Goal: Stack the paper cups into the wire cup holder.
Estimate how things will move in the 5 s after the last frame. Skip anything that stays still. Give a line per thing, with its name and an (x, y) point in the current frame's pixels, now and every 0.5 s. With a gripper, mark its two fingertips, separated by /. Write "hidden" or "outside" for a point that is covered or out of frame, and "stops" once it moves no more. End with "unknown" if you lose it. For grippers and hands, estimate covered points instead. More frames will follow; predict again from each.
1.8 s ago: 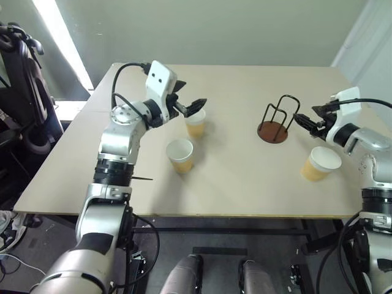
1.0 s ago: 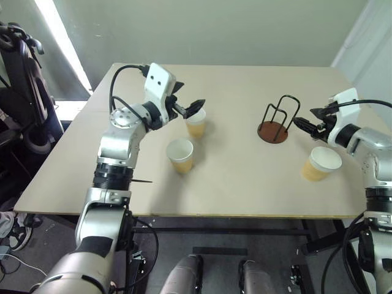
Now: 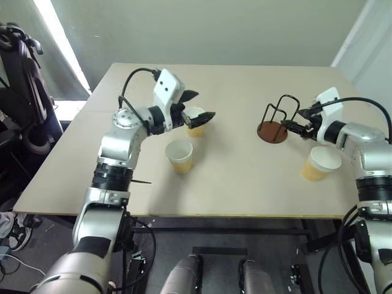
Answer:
black wire cup holder with brown base: (278, 121) (278, 121) (279, 127) (268, 139) (250, 155) (248, 161) (251, 163) stops
left gripper: (198, 93)/(216, 113) (202, 103)/(214, 125) (200, 103)/(213, 125) (203, 105)/(214, 127) (206, 108)/(216, 131) (205, 109)/(214, 132) (205, 109)/(214, 132) (204, 111)/(213, 134) (200, 121)/(203, 147) (197, 126)/(191, 155) (194, 124)/(183, 153)
right gripper: (297, 111)/(281, 121) (288, 110)/(273, 122) (283, 119)/(276, 126) (269, 133)/(269, 136) (253, 150)/(252, 153) (252, 158)/(251, 161) (257, 161)/(255, 172) (265, 159)/(264, 174) (275, 147)/(273, 167) (283, 139)/(280, 164) (287, 142)/(285, 168)

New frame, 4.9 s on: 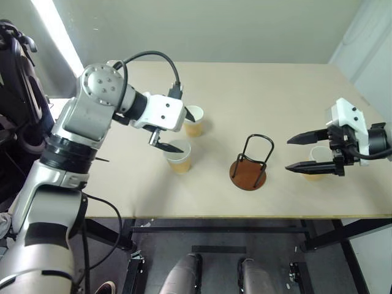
tan and white paper cup: (180, 156) (180, 156) (180, 156) (181, 153) (183, 147) (209, 127) (245, 112) (258, 116) (260, 126) (262, 135) (260, 148)
left gripper: (195, 122)/(184, 152) (190, 131)/(178, 159) (184, 140)/(173, 166) (182, 148)/(175, 166) (183, 154)/(181, 159) (208, 137)/(207, 140) (242, 123)/(242, 126) (254, 126)/(254, 130) (255, 136)/(255, 140) (256, 143)/(256, 147) (247, 125)/(245, 140)
right gripper: (287, 142)/(285, 168) (286, 143)/(285, 169) (286, 144)/(285, 169) (284, 143)/(283, 168) (283, 141)/(282, 166) (289, 139)/(288, 165) (304, 138)/(302, 165) (318, 141)/(315, 168) (321, 141)/(317, 169) (324, 142)/(319, 170) (325, 145)/(320, 171)

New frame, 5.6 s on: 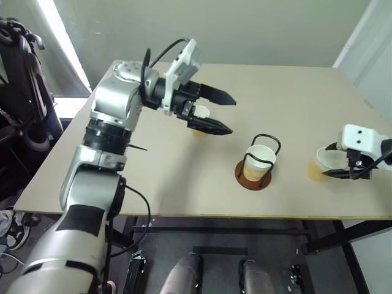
tan and white paper cup: (327, 165) (325, 163) (322, 160) (300, 130) (276, 127) (271, 137) (265, 149) (259, 159) (256, 162) stops
left gripper: (236, 104)/(233, 132) (226, 106)/(222, 135) (214, 108)/(211, 136) (212, 111)/(209, 138) (213, 113)/(210, 140) (211, 112)/(209, 139) (211, 111)/(208, 139) (207, 110)/(205, 137) (193, 104)/(189, 131) (193, 108)/(188, 132) (192, 115)/(187, 134)
right gripper: (325, 149)/(322, 173) (324, 156)/(321, 173) (325, 161)/(321, 169) (308, 135)/(303, 143) (286, 132)/(280, 142) (280, 142)/(275, 151) (274, 152)/(273, 161) (269, 138)/(269, 154) (275, 102)/(270, 127) (282, 105)/(276, 128) (285, 108)/(279, 130)

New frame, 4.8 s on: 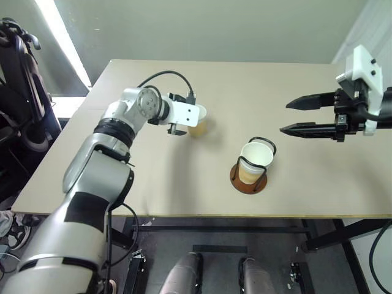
tan and white paper cup: (196, 121) (194, 121) hidden (214, 109) (245, 88) (254, 104) (255, 124) (259, 130) (262, 138) (262, 154) (261, 157)
left gripper: (194, 110)/(187, 133) (190, 122)/(187, 135) (192, 120)/(190, 123) (211, 118)/(210, 121) (239, 100)/(239, 104) (247, 114)/(247, 118) (246, 131)/(246, 135) (249, 137)/(249, 141) (256, 136)/(251, 145) (265, 128)/(247, 152) (230, 104)/(228, 126)
right gripper: (285, 107)/(279, 129) (284, 109)/(277, 132) (306, 103)/(300, 128) (306, 127)/(305, 153) (301, 132)/(300, 159) (299, 134)/(298, 160) (299, 136)/(297, 162) (299, 139)/(296, 165) (299, 139)/(296, 165) (299, 139)/(297, 165) (301, 123)/(293, 143)

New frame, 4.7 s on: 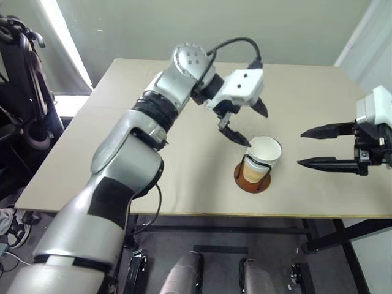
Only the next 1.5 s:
tan and white paper cup: (262, 157) (261, 156) (258, 155) (255, 153)
left gripper: (267, 118)/(251, 146) (205, 95)/(212, 113) (165, 84)/(186, 94) (157, 89)/(180, 96)
right gripper: (300, 135)/(297, 162) (301, 114)/(291, 131) (308, 102)/(294, 112) (320, 102)/(309, 110)

